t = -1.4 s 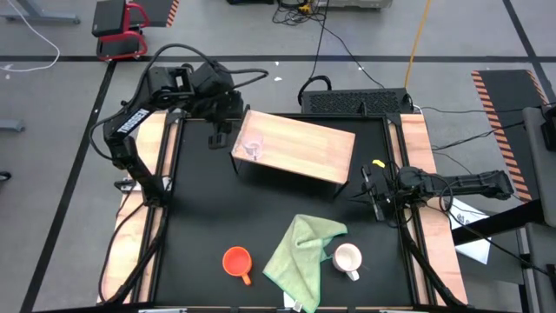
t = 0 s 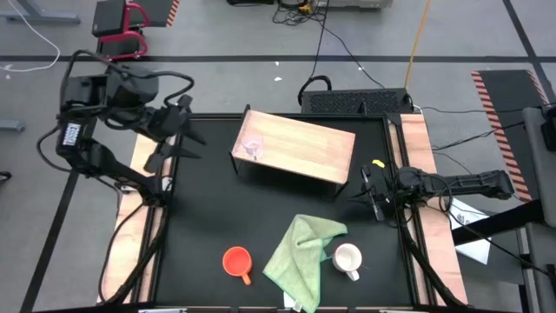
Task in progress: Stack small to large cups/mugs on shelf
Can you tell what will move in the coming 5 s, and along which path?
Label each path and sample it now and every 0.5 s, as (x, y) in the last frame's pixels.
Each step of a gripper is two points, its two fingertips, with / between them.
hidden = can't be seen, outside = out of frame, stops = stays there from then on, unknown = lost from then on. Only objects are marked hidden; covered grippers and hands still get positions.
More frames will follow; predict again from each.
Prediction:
left gripper: (206, 143)/(201, 157) (204, 152)/(199, 165) (202, 160)/(197, 174) (202, 168)/(197, 181) (200, 162)/(198, 175) (208, 166)/(206, 178) (219, 173)/(217, 184) (222, 175)/(220, 187) (224, 179)/(223, 190) (224, 180)/(223, 190) (223, 186)/(223, 188)

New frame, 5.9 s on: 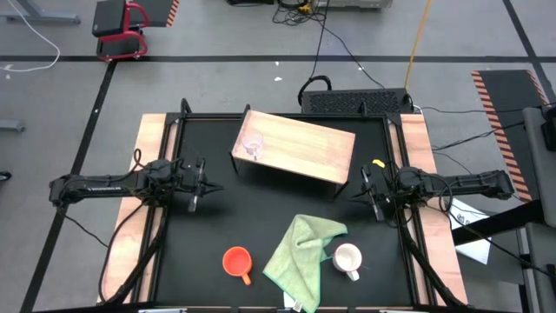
left gripper: (224, 187)/(224, 189) (224, 190)/(224, 191) (223, 191)/(223, 193) (221, 195)/(221, 197) (218, 204)/(218, 206) (213, 214)/(212, 216) (209, 223)/(208, 224) (208, 227)/(208, 229) (222, 238)/(220, 240) (235, 253)/(233, 255) (237, 251)/(235, 252)

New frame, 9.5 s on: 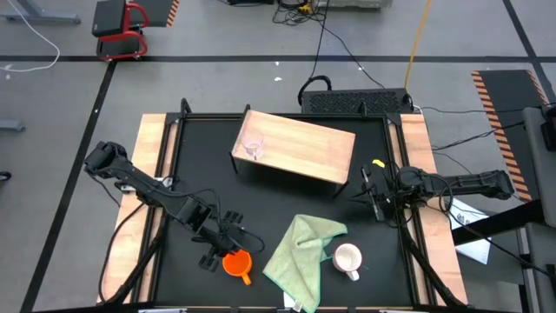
left gripper: (240, 250)/(234, 255) (240, 250)/(234, 254) (239, 248)/(233, 251) (237, 246)/(231, 250) (236, 245)/(230, 250) (236, 245)/(230, 250) (237, 247)/(230, 252) (236, 251)/(228, 256) (234, 253)/(226, 258) stops

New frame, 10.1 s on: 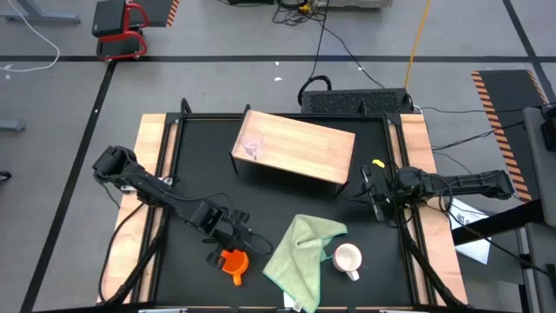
orange mug: (234, 263) (234, 260) (234, 257) (235, 254) (240, 248) (242, 238) (240, 222) (235, 209) (232, 203) (247, 194) (268, 176)
left gripper: (226, 258)/(221, 263) (225, 255)/(220, 259) (224, 252)/(219, 256) (222, 250)/(218, 253) (226, 240)/(222, 243) (226, 228)/(223, 231) (224, 212)/(220, 215) (219, 198)/(216, 201) (217, 190)/(213, 194) (232, 181)/(228, 185) (254, 163)/(250, 167)

